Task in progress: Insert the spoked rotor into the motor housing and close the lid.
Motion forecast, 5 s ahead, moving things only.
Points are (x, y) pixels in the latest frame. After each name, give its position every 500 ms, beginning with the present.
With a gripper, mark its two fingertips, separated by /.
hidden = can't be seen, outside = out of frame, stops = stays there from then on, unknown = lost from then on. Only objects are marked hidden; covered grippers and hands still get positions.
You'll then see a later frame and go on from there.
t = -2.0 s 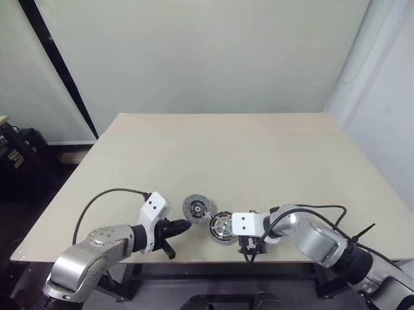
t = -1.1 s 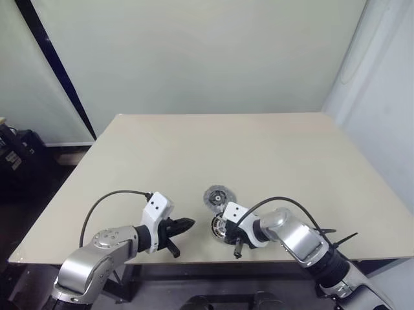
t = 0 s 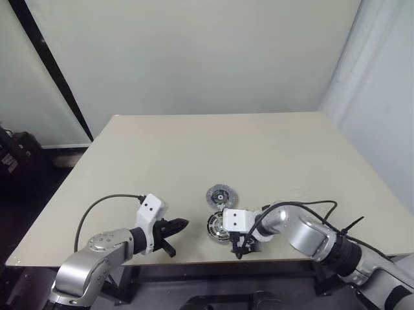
round motor housing with spoked rotor: (222, 227) (222, 227) (226, 224) (215, 234) (215, 234) (216, 234) (216, 234) (212, 234) stops
round gray motor lid: (221, 197) (221, 197) (249, 202) (245, 219) (246, 220) (247, 221) (247, 222) (242, 218) (226, 218) (211, 231) (211, 232)
left gripper: (189, 221)/(188, 223) (188, 222)/(187, 224) (188, 222)/(187, 224) (188, 222)/(186, 223) (186, 223)/(185, 225) (184, 230)/(183, 233) (179, 237)/(178, 240) (179, 239)/(177, 241) (182, 240)/(180, 243) stops
right gripper: (232, 239)/(237, 218) (232, 239)/(235, 218) (222, 236)/(232, 212) (206, 243)/(225, 223) (198, 252)/(221, 226) (239, 230)/(249, 218) (267, 221)/(269, 217) (259, 215)/(265, 208) (231, 220)/(246, 205) (210, 234)/(224, 215) (208, 238)/(217, 212)

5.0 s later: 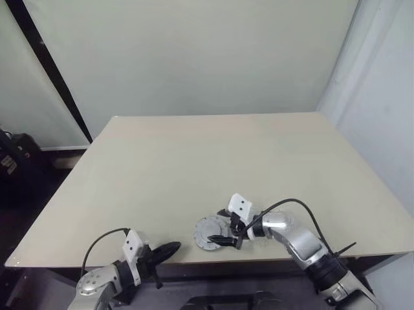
left gripper: (180, 243)/(179, 245) (181, 243)/(180, 246) (182, 244)/(180, 247) (184, 243)/(183, 246) (186, 242)/(185, 244) (197, 236)/(196, 238) (201, 234)/(199, 236) (202, 233)/(200, 236) (202, 234)/(200, 237) (202, 235)/(200, 238) (197, 233)/(198, 237)
right gripper: (208, 238)/(217, 212) (209, 245)/(213, 220) (206, 240)/(211, 218) (204, 239)/(211, 217) (203, 240)/(211, 218) (203, 240)/(211, 218) (203, 239)/(213, 214) (219, 224)/(231, 218) (221, 224)/(233, 227) (215, 225)/(227, 234) (217, 226)/(224, 234)

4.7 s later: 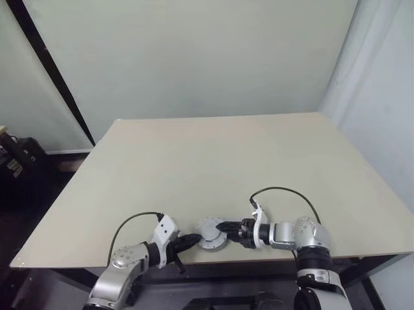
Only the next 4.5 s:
round motor housing with spoked rotor: (212, 236) (209, 234) (206, 233) (201, 227) (200, 224) (201, 227) (177, 217) (152, 207) (138, 206) (138, 208)
round gray motor lid: (211, 232) (207, 231) (203, 230) (199, 223) (199, 220) (201, 223) (176, 213) (151, 203) (136, 203) (136, 205)
left gripper: (202, 236)/(200, 238) (194, 231)/(198, 236) (185, 222)/(186, 228) (187, 218)/(185, 224) (193, 218)/(190, 227) (197, 218)/(193, 230) (175, 208)/(173, 220) (152, 199)/(152, 210) (139, 195)/(140, 208) (155, 198)/(128, 196)
right gripper: (215, 226)/(226, 235) (217, 226)/(223, 233) (216, 226)/(220, 231) (213, 220)/(216, 226) (213, 217)/(216, 224) (213, 220)/(218, 229) (213, 220)/(222, 217) (214, 220)/(226, 206) (217, 220)/(230, 201) (224, 214)/(237, 198)

